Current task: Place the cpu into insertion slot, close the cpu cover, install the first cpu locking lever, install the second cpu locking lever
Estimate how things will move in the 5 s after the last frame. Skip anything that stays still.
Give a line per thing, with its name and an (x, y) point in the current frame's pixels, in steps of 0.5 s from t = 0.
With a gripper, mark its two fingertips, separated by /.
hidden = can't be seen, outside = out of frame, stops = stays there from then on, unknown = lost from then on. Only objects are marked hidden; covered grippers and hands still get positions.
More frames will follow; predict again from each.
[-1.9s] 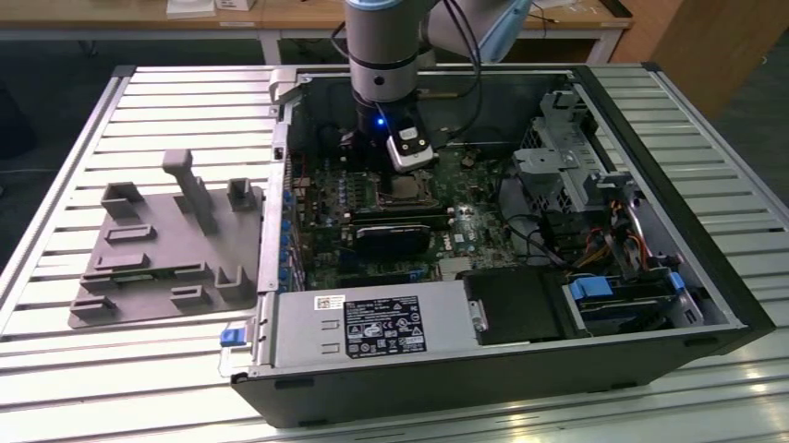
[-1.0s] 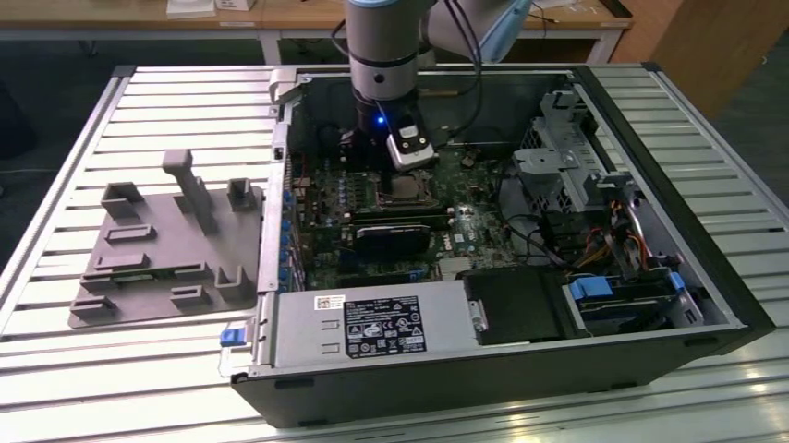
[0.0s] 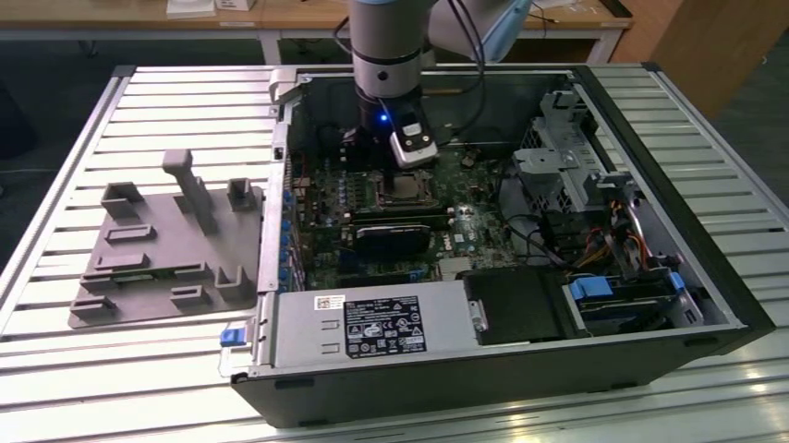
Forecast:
gripper: (390, 188)/(390, 188) (396, 188)/(396, 188) (401, 188)/(401, 187) (402, 187)/(401, 187) (403, 182)/(402, 182) (404, 177)/(403, 177) stops

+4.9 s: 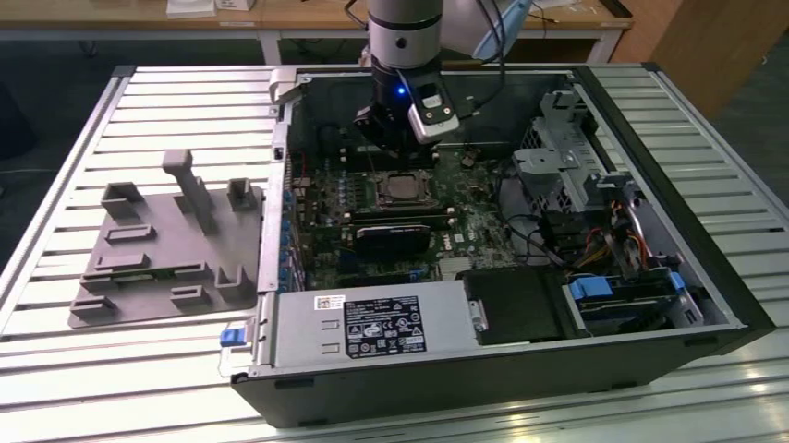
gripper: (404, 172)/(404, 172) (402, 172)/(401, 172) (394, 172)/(394, 172) (384, 173)/(384, 173) (376, 173)/(376, 173) (369, 173)/(369, 173) (366, 170)/(365, 170) (363, 165)/(362, 164) (360, 158)/(359, 158) stops

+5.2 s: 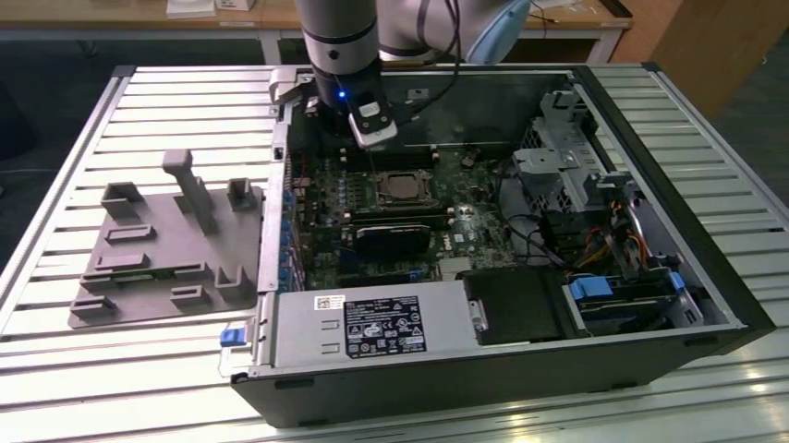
metal CPU locking lever: (371, 158) (376, 156) (383, 157) (390, 161) (396, 164) stops
gripper: (363, 155)/(362, 155) (370, 155)/(370, 155) (379, 154)/(379, 154) (384, 154)/(384, 154) (385, 155)/(384, 154) (385, 156)/(385, 156) (389, 156)/(389, 156) (394, 156)/(394, 156) (399, 156)/(398, 156) stops

